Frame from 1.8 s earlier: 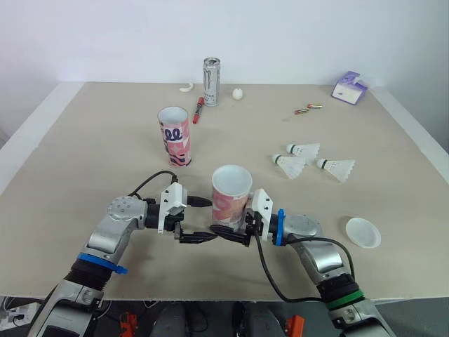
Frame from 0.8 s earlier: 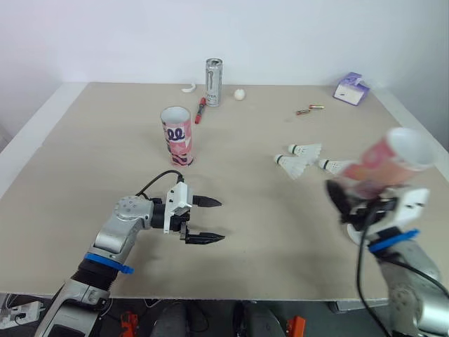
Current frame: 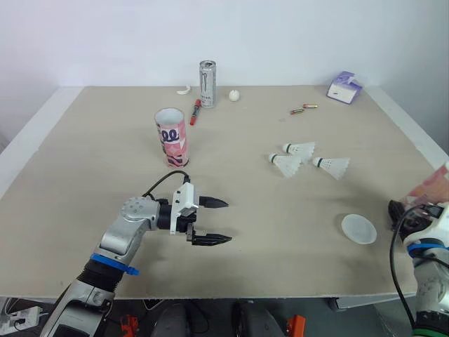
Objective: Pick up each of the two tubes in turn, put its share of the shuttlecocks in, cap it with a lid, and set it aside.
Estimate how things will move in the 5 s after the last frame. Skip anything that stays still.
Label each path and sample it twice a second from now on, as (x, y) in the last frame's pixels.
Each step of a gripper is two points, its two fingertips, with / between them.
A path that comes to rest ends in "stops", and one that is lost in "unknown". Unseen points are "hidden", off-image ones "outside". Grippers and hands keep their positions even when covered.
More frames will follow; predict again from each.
pink and orange tube with barcode: (433, 194) (429, 195) (425, 196) (423, 197) stops
left gripper: (229, 205)/(232, 239) (231, 205)/(235, 239) (234, 205)/(237, 239) (223, 199)/(229, 229) (192, 186)/(206, 203) (161, 172)/(183, 177) (156, 164)/(183, 166) (158, 157)/(188, 160) (160, 151)/(192, 154) (160, 149)/(191, 151) (164, 152)/(193, 155)
right gripper: (422, 196)/(391, 201) (423, 200)/(390, 206) (425, 205)/(389, 211) (400, 201)/(366, 210) (335, 185)/(312, 201) (270, 168)/(257, 193) (257, 165)/(246, 190) stops

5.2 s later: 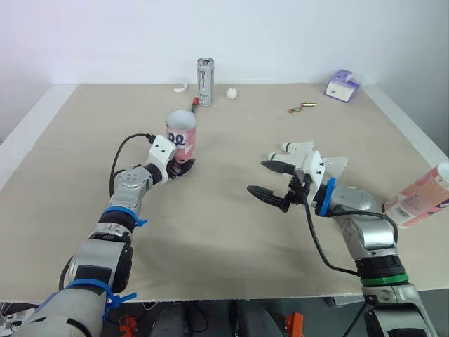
pink tube with purple lettering: (181, 140) (207, 177) (222, 200) (222, 202) (222, 203) (223, 202) (224, 201) (226, 198) stops
white shuttlecock: (284, 163) (284, 163) (282, 163) (280, 162) (278, 162) (279, 161) (274, 154) (277, 156) (256, 174) hidden hidden
left gripper: (168, 154)/(195, 159) (199, 184)/(208, 201) (216, 202)/(214, 227) (214, 204)/(211, 229) (213, 205)/(210, 231) (213, 205)/(210, 231) (214, 205)/(212, 231) (217, 204)/(215, 229) stops
right gripper: (260, 163)/(247, 187) (267, 176)/(252, 201) (276, 179)/(259, 199) (287, 167)/(267, 175) (286, 163)/(265, 164) (276, 160)/(262, 161) (270, 154)/(262, 156) (274, 167)/(269, 170) (261, 176)/(260, 189) (301, 148)/(285, 169) (360, 149)/(331, 153)

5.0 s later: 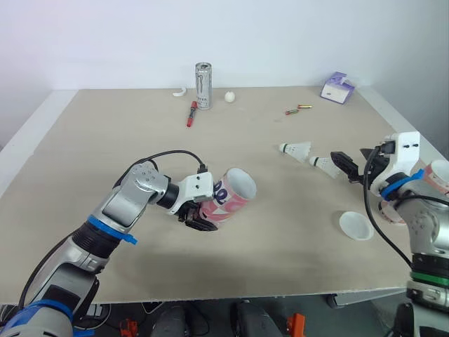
white shuttlecock: (328, 166) (330, 166) (330, 166) (331, 166) (337, 159) (302, 151) (264, 161) (238, 189) hidden hidden hidden
right gripper: (360, 149)/(331, 153) (358, 163)/(331, 160) (335, 165)/(312, 165) (330, 165)/(318, 166) (333, 162)/(327, 163) (301, 161)/(297, 163) (268, 168)/(267, 178) (270, 152)/(268, 189) (331, 138)/(305, 145) (319, 148)/(295, 150) (306, 148)/(287, 150)

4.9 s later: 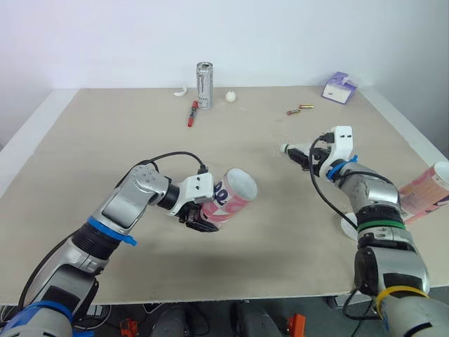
pink and orange tube with barcode: (420, 194) (420, 194) (420, 194) (421, 195) (423, 196) (427, 197) (429, 198) (431, 198) (434, 201) (438, 204) (442, 207)
white shuttlecock: (298, 150) (298, 150) (295, 147) (281, 137) (263, 156) (244, 183) hidden hidden hidden hidden (240, 181)
round white plastic lid: (358, 227) (358, 227) (358, 227) (358, 227) (360, 228) (362, 229) (364, 230) (366, 230) (369, 232) (374, 234) (378, 236)
left gripper: (220, 204)/(219, 230) (220, 204)/(219, 230) (221, 204)/(219, 230) (222, 204)/(220, 230) (223, 204)/(221, 230) (224, 204)/(223, 230) (225, 204)/(224, 229) (227, 204)/(225, 229) (230, 202)/(229, 228) (234, 201)/(235, 226) (238, 199)/(240, 225)
right gripper: (309, 148)/(288, 150) (293, 148)/(284, 150) (291, 148)/(286, 150) (282, 147)/(278, 150) (269, 153)/(269, 174) (256, 160)/(261, 204) (244, 174)/(249, 206) (233, 189)/(235, 201) (243, 193)/(244, 197) (266, 190)/(266, 193) (290, 187)/(289, 190)

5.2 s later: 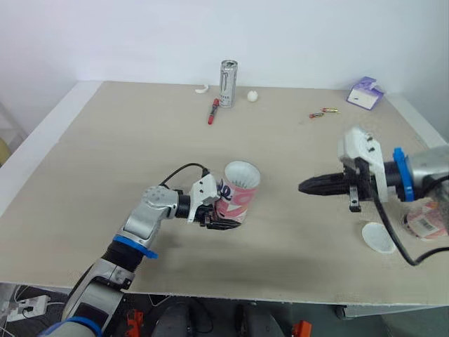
pink tube with purple lettering: (236, 194) (248, 201) (257, 207) (257, 207) (257, 207) (256, 205) (256, 202) (259, 203) stops
white shuttlecock: (240, 181) (251, 189) (260, 195) (260, 196) (260, 196) (259, 194) (259, 189) (263, 191) hidden hidden hidden
round white plastic lid: (380, 237) (380, 237) (380, 237) (379, 237) (377, 237) (360, 220) (327, 187) (284, 182) (270, 185) stops
left gripper: (240, 198)/(242, 224) (252, 205)/(255, 232) (262, 211)/(266, 238) (261, 211)/(265, 238) (261, 211)/(265, 238) (261, 209)/(264, 237) (260, 207)/(263, 234) stops
right gripper: (299, 185)/(298, 189) (348, 194)/(342, 212) (386, 203)/(376, 231) (377, 212)/(371, 229) (368, 220)/(366, 228) (357, 205)/(355, 209) (323, 168)/(321, 173) (274, 161)/(275, 166) (256, 169)/(258, 173) (255, 166)/(258, 172) (255, 166)/(262, 177)

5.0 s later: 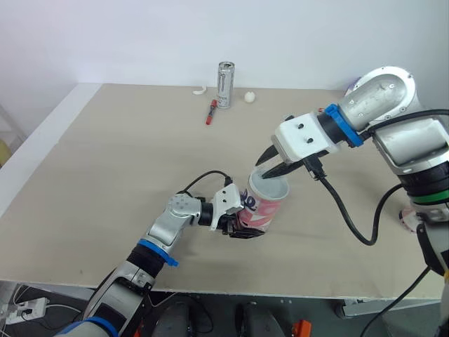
pink tube with purple lettering: (262, 202) (262, 202) (262, 202) (260, 202) (258, 203) (260, 203) (255, 203) (256, 204) (256, 204) (253, 202) (248, 201)
round white plastic lid: (269, 183) (269, 183) (268, 183) (266, 184) (265, 185) (266, 185) (261, 186) (261, 187) (261, 187) (258, 185) (250, 184)
left gripper: (262, 206)/(265, 233) (262, 206)/(265, 233) (262, 206)/(265, 233) (261, 206)/(264, 233) (260, 206)/(263, 233) (261, 207)/(264, 235) (255, 204)/(257, 238) (249, 202)/(249, 235) (232, 199)/(234, 232) (224, 200)/(226, 232) (223, 201)/(225, 234)
right gripper: (255, 166)/(262, 177) (259, 124)/(262, 144) (261, 165)/(262, 168) (258, 180)/(259, 184) (256, 184)/(257, 188) (286, 160)/(285, 167) (295, 203)/(289, 227) (272, 207)/(264, 237) (261, 205)/(252, 235) (249, 202)/(237, 230) (237, 203)/(224, 229)

